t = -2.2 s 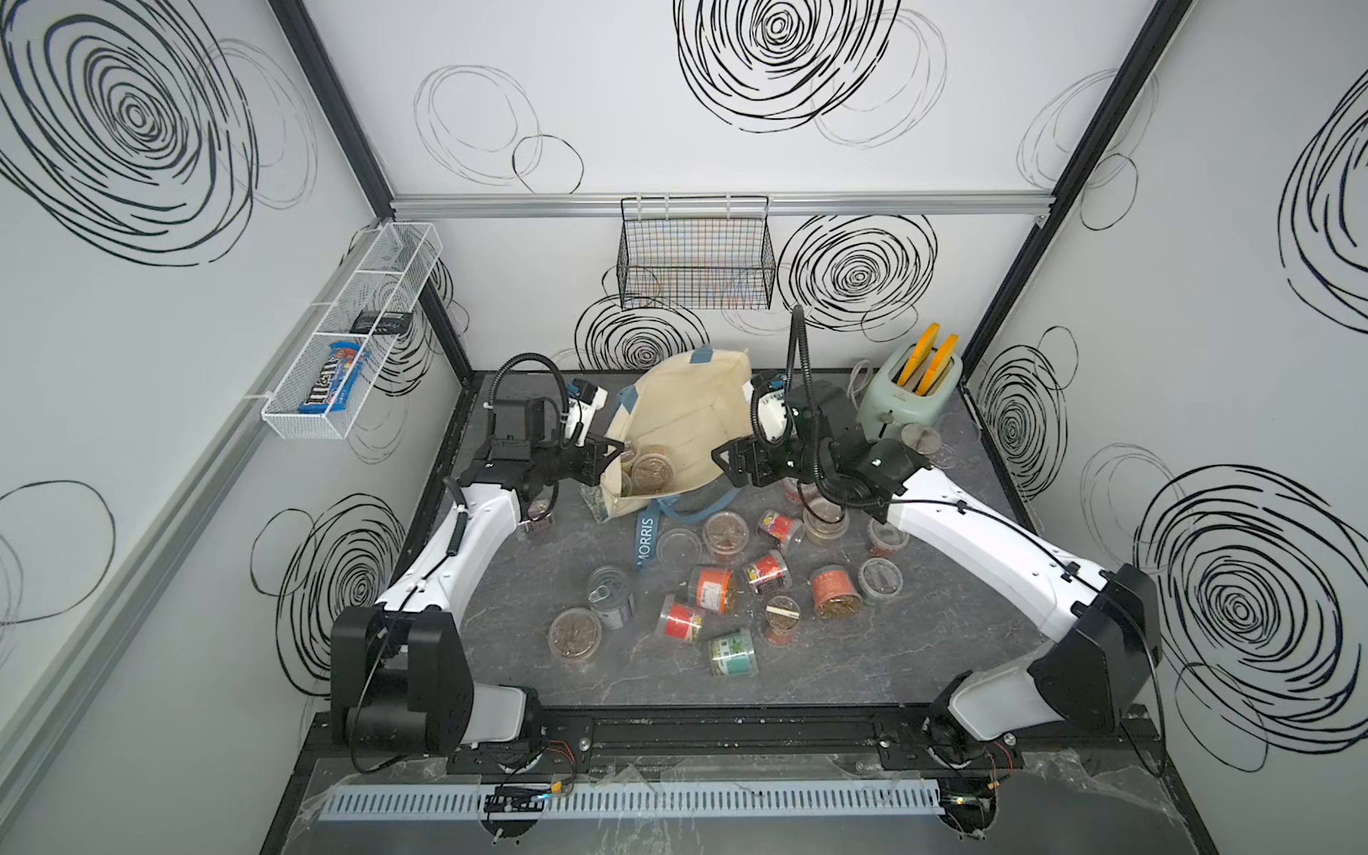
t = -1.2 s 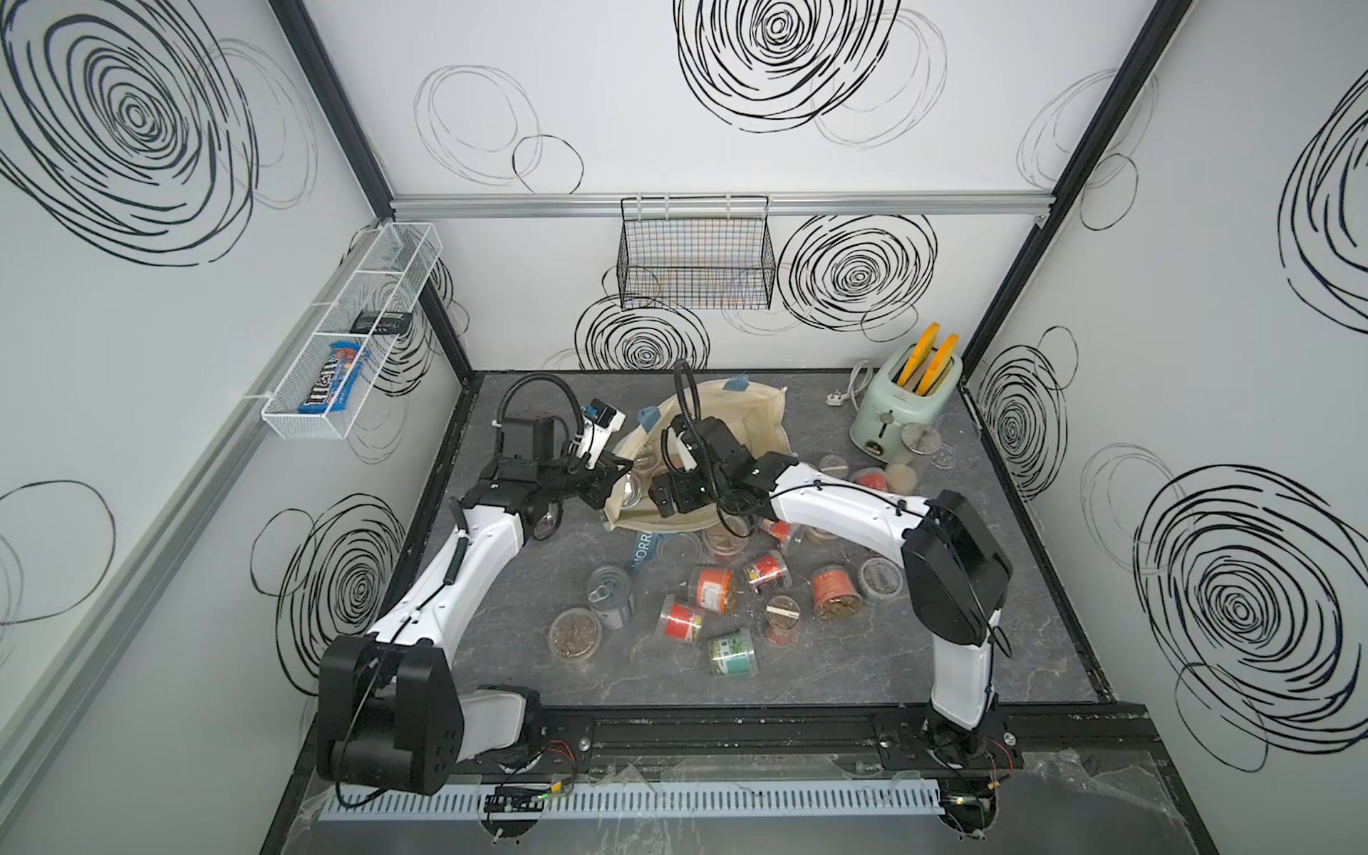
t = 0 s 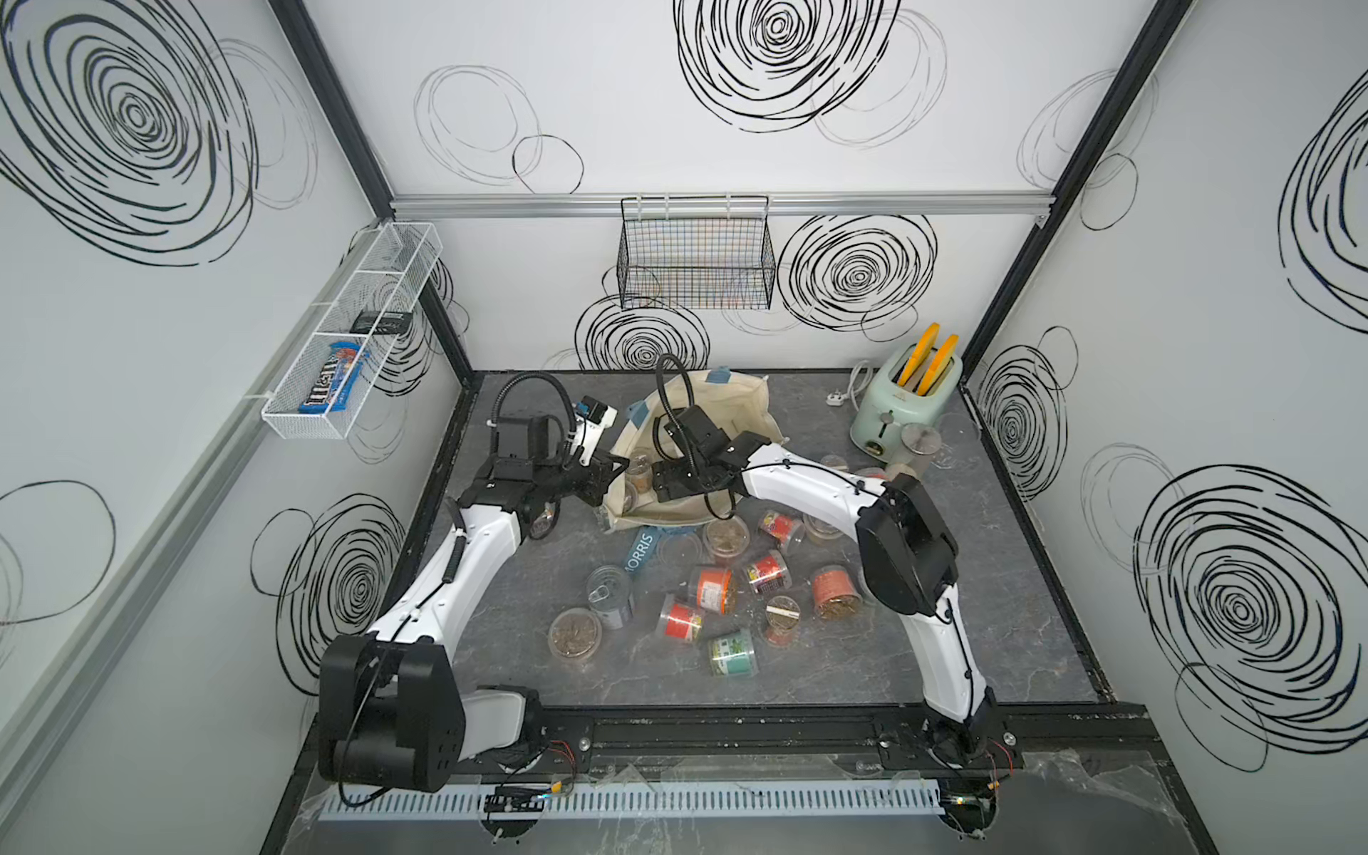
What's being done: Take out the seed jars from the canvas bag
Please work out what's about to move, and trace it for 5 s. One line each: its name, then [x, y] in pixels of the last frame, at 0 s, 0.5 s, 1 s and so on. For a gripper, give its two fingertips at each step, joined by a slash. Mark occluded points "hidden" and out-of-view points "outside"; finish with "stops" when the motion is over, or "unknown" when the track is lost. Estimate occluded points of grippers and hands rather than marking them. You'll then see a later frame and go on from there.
wide clear jar of brown seeds: [646, 487] [684, 442] [782, 462] [814, 570] [847, 678] [843, 672] stops
robot's left gripper: [626, 461]/[627, 461] [621, 458]/[622, 458] [608, 449]/[609, 449] [608, 446]/[609, 446] [607, 446]/[609, 446] [608, 448]/[609, 448] [608, 448]/[609, 448] [611, 451]/[612, 451] [608, 448]/[609, 449] [589, 437]/[592, 439] [578, 397]/[614, 415]
robot's right gripper: [655, 483]/[694, 476] [668, 445]/[707, 441] [766, 477]/[805, 480] [788, 619]/[832, 630] [813, 676]/[863, 692] [814, 673]/[870, 689] [816, 608]/[874, 624] [768, 476]/[814, 471] [738, 402]/[776, 391] [738, 387]/[741, 386] [733, 406]/[735, 406]

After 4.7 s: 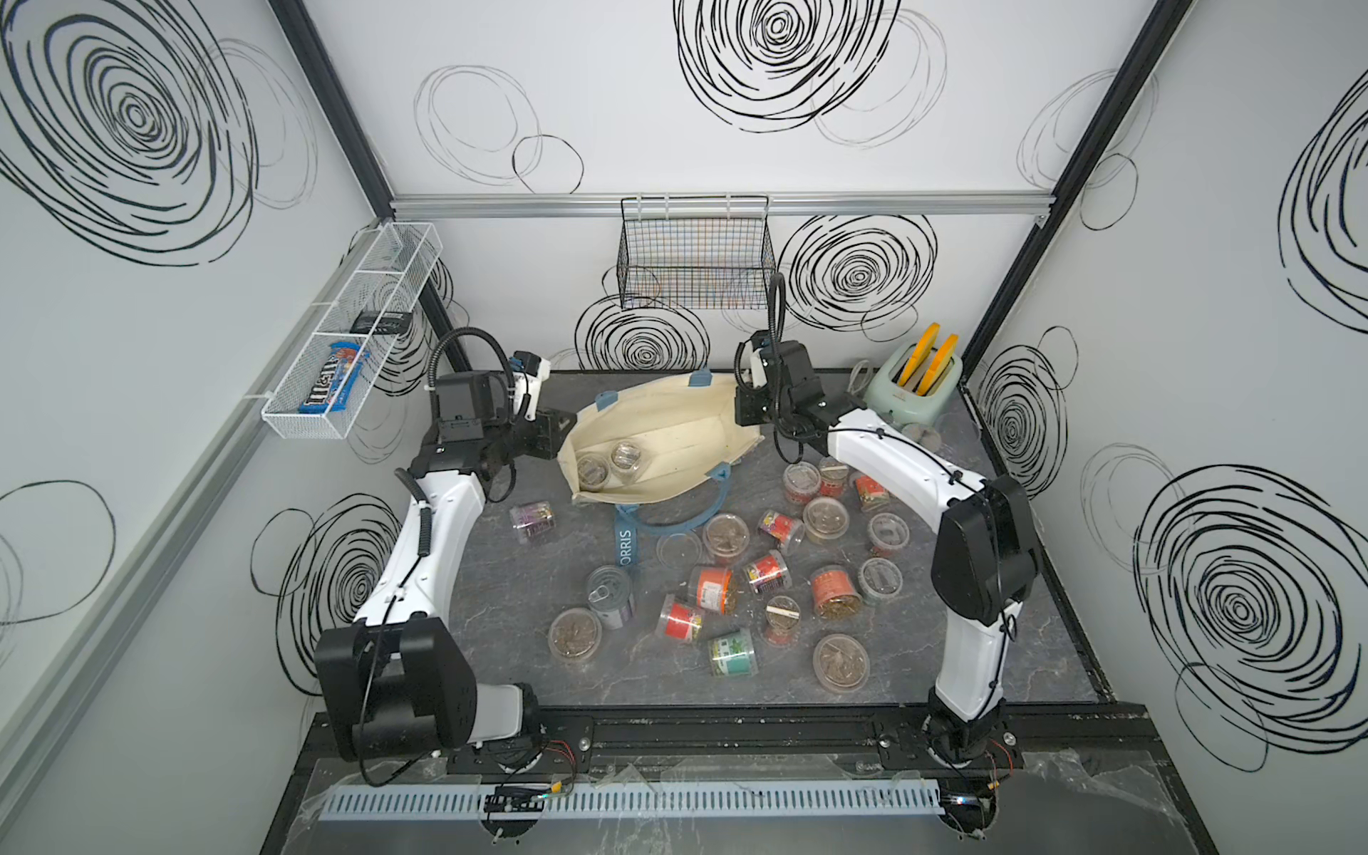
robot's left gripper: [566, 415]/[578, 418] [622, 416]/[653, 451] [665, 458]/[686, 496] [651, 453]/[679, 485] [640, 437]/[673, 469] [627, 447]/[660, 476] [621, 442]/[655, 469] [619, 449]/[652, 475] [622, 451]/[651, 473] [620, 430]/[657, 458] [621, 445]/[654, 471]
robot's right gripper: [738, 396]/[741, 395] [743, 413]/[746, 413] [742, 418]/[745, 418] [738, 419]/[741, 419] stops

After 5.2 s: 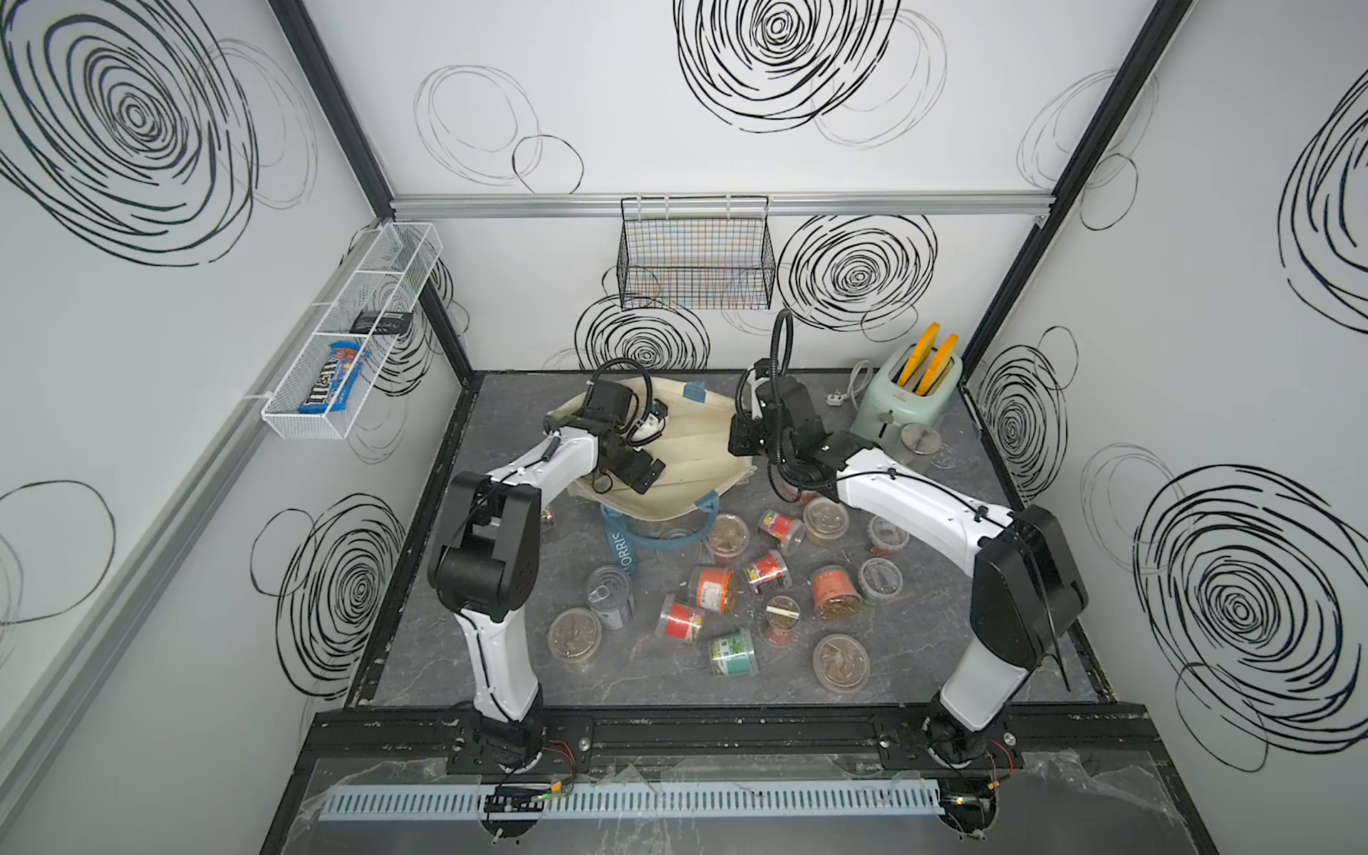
cream canvas bag with blue handles: [663, 449] [663, 449] [673, 449] [671, 460] [660, 479] [659, 481] [654, 477] [656, 470] [663, 457] [673, 445] [674, 445]
robot's left gripper: [621, 444]/[655, 472] [625, 442]/[648, 463] [625, 431]/[645, 456] [616, 444]/[635, 489] [623, 440]/[627, 491] [648, 454]/[647, 494] [642, 444]/[644, 485] [645, 443]/[646, 484] [649, 442]/[648, 484] [655, 454]/[652, 490] [656, 461]/[654, 487]
robot's right gripper: [731, 422]/[734, 422] [735, 420]/[737, 420] [741, 421]/[743, 421] [730, 445]/[732, 444] [735, 455]/[738, 453] [734, 453]/[736, 452] [735, 458]/[738, 456] [736, 457]/[739, 456] [743, 448]/[745, 447] [743, 430]/[747, 430] [744, 431]/[747, 430]

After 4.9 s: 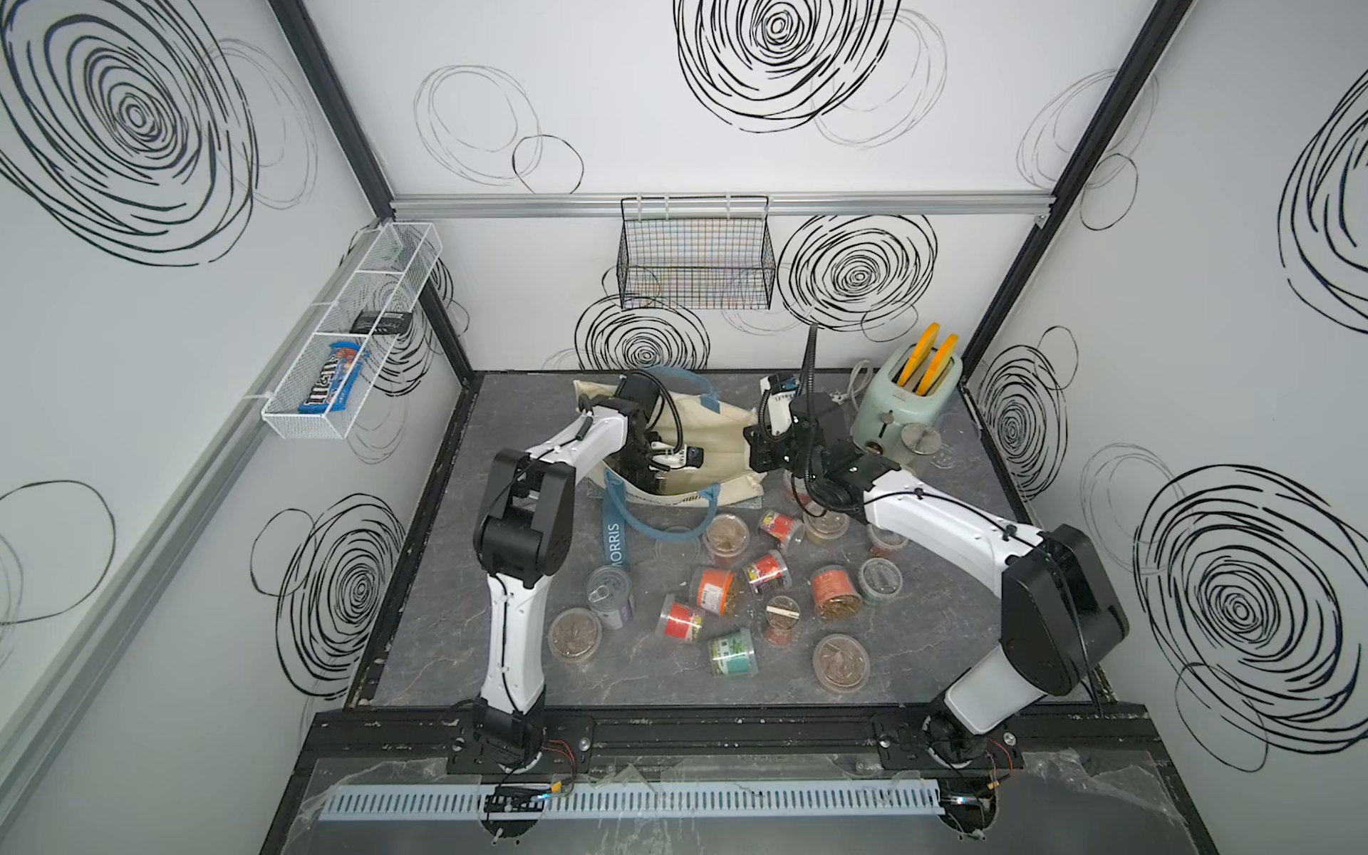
robot's left gripper: [656, 461]/[654, 487] [663, 439]/[662, 467] [657, 416]/[658, 449] [548, 451]/[558, 484] [558, 537]/[566, 567] [567, 542]/[576, 573] [560, 509]/[576, 542] [565, 417]/[591, 431] [592, 415]/[605, 418] [620, 424]/[620, 424] [606, 421]/[607, 422]
robot's right gripper: [743, 431]/[747, 431] [750, 423]/[754, 423] [749, 417]/[753, 417] [760, 412]/[764, 412] [767, 409]/[771, 410] [767, 410]/[771, 411] [767, 410]/[771, 411] [768, 410]/[773, 411] [763, 411]/[779, 414] [709, 421]/[736, 388] [749, 428]/[789, 387]

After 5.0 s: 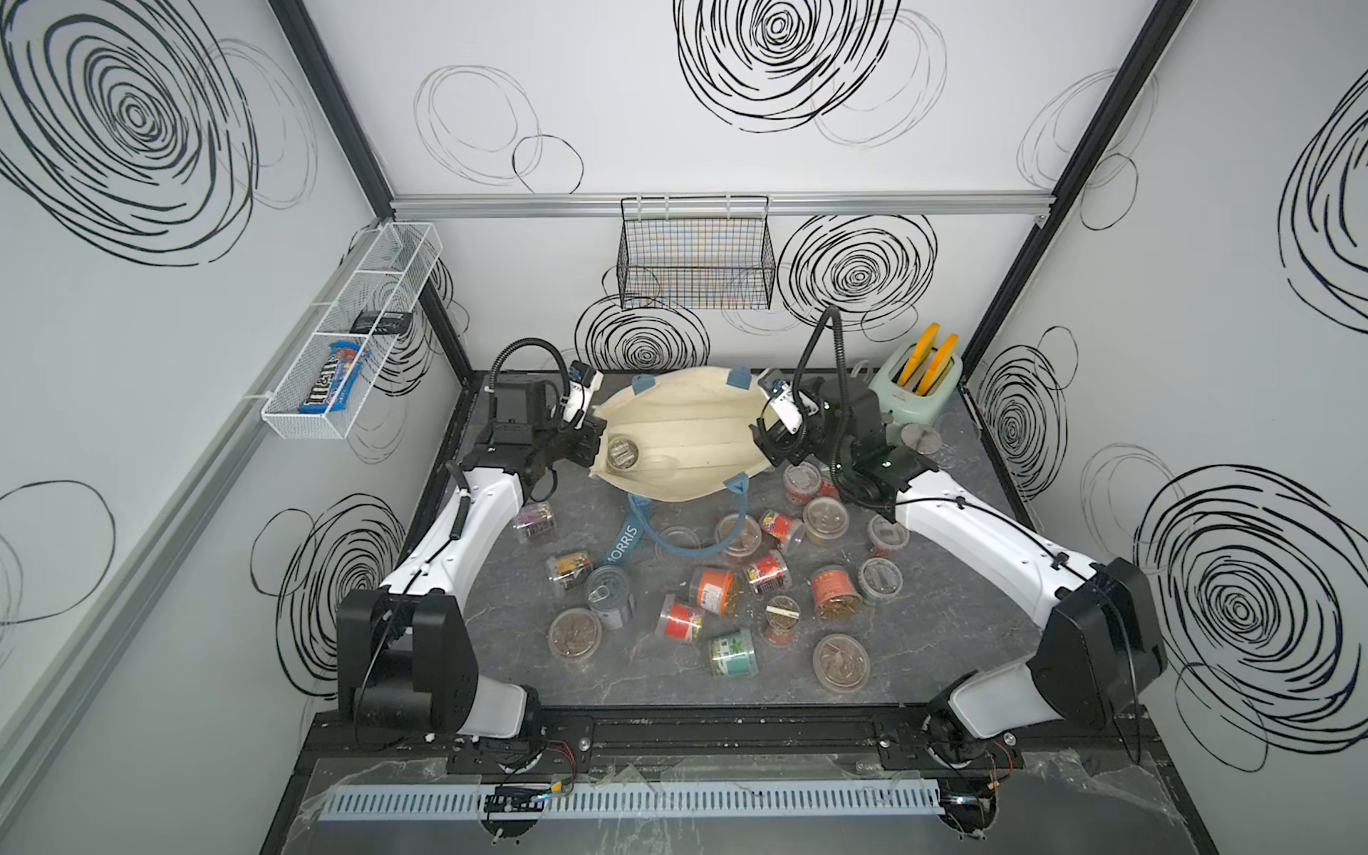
cream canvas bag with blue handles: [682, 436] [686, 445] [690, 454] [689, 458] [687, 462] [685, 464] stops
clear seed jar with silvery lid: [622, 453] [624, 456] [626, 459] [624, 466] [621, 474] [618, 479] [612, 479] [620, 474] hidden hidden hidden
robot's right gripper: [749, 428]/[789, 387] [725, 446]/[745, 405] [667, 503]/[664, 459] [642, 477]/[637, 434] [640, 491]/[632, 443] [629, 494]/[620, 446] [621, 488]/[615, 447] [627, 492]/[623, 452] [635, 476]/[634, 427] [643, 497]/[634, 449] [632, 497]/[620, 452]

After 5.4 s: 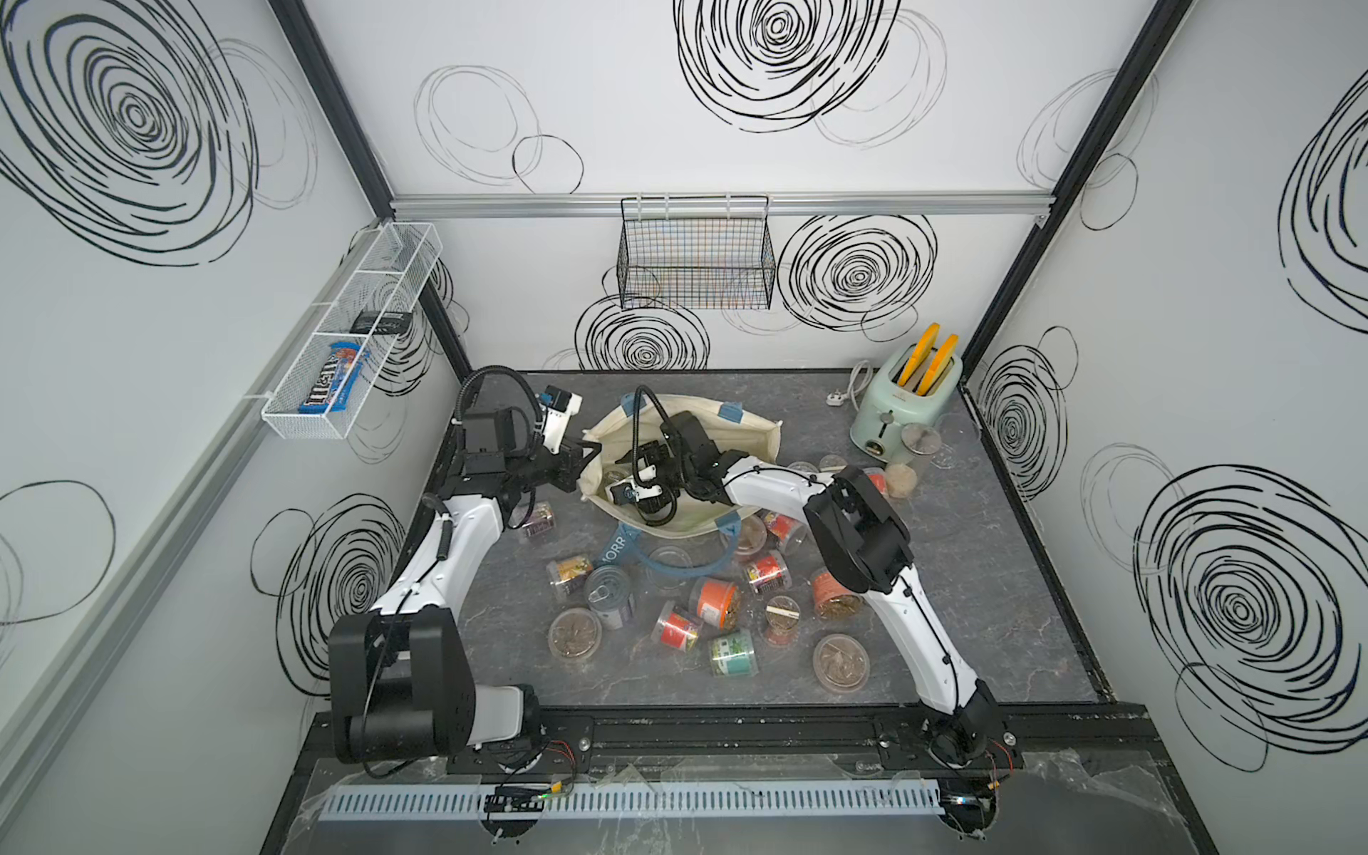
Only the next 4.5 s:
cream canvas bag with blue handles: [676, 464] [673, 464] [670, 462] [668, 463] [666, 466] [665, 468] [665, 466] [665, 466] [662, 455] [660, 441]
clear seed jar with silvery lid: hidden hidden hidden [611, 472] [608, 474] [605, 475] [612, 473] [625, 466] [639, 468] [653, 474]
robot's left gripper: [599, 445]/[600, 445] [592, 453]/[593, 454] [592, 464]/[592, 464] [591, 469]/[591, 470] [592, 471]/[593, 471] [593, 471]/[594, 472] [589, 470]/[590, 470] [586, 468]/[586, 468] [578, 445]/[579, 445] [575, 416]/[576, 416]
robot's right gripper: [628, 500]/[617, 463] [633, 503]/[626, 469] [630, 505]/[624, 465] [628, 510]/[613, 465] [614, 505]/[600, 462] [601, 501]/[593, 463] [607, 503]/[603, 467] [614, 494]/[613, 456] [627, 483]/[629, 440] [649, 484]/[653, 436]

